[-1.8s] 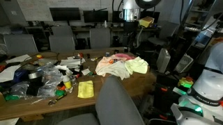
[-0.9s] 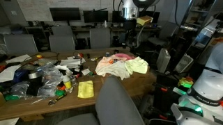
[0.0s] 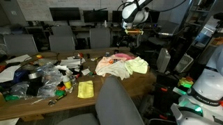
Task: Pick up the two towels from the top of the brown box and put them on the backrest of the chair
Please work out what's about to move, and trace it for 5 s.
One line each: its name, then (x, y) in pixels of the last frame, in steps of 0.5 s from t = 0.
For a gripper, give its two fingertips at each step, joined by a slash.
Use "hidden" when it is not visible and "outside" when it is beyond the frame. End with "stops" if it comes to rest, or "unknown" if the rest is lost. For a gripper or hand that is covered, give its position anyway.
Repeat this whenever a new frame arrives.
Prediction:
gripper: (127, 47)/(119, 48) (127, 56)/(119, 56) (130, 62)/(121, 62) (131, 63)/(123, 64) (133, 63)/(125, 65) (133, 66)/(124, 67) (132, 67)/(125, 68) (129, 68)/(127, 68) (127, 65)/(126, 65) (129, 60)/(129, 60) (137, 60)/(137, 60)

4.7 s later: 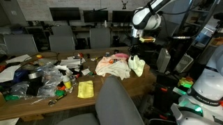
pale yellow-green towel: (137, 65) (138, 69) (140, 72) (142, 76) (142, 83) (138, 86) (132, 89) (128, 93) (126, 96) (125, 99) (124, 101)
gripper: (133, 60)/(133, 60) (140, 61)/(140, 61) (147, 61)/(147, 61) (151, 62)/(151, 63) (153, 65)/(153, 66) (146, 68)/(146, 68) (131, 76)/(131, 76) (121, 81)/(121, 82) (117, 88)/(117, 88) (116, 91)/(116, 92) (114, 85)/(115, 93)

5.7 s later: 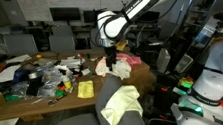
white towel: (117, 69) (117, 69) (117, 69) (117, 69) (117, 69) (117, 69) (117, 70) (117, 70) (116, 69) (115, 67) (114, 64)
gripper: (115, 64)/(112, 70) (119, 56)/(113, 60) (120, 59)/(112, 62) (120, 62)/(111, 64) (119, 65)/(111, 67) (121, 67)/(112, 69) (122, 67)/(114, 69) (119, 68)/(116, 69) (117, 67)/(116, 67) (114, 62)/(113, 62) (115, 57)/(114, 57)

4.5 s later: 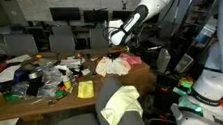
white towel: (115, 67) (114, 64) (113, 63) (114, 65) (116, 69) (117, 73) (118, 77) (119, 81) (121, 84) (122, 86) (121, 87)
gripper: (114, 61)/(113, 61) (115, 56)/(114, 57) (113, 53)/(112, 53) (114, 54)/(114, 55) (119, 60)/(119, 61) (121, 65)/(121, 66) (120, 70)/(121, 71) (123, 75)/(124, 76) (123, 81)/(123, 82) (120, 86)/(121, 87) (117, 87)/(117, 88)

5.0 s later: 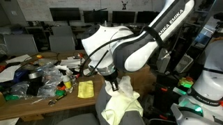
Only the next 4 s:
gripper: (117, 87)/(117, 88) (117, 83)/(118, 85) (118, 83)/(118, 84) (117, 82)/(117, 86) (117, 75)/(116, 85) (117, 71)/(115, 81) (124, 58)/(120, 66) (138, 56)/(131, 61) (146, 61)/(139, 64)

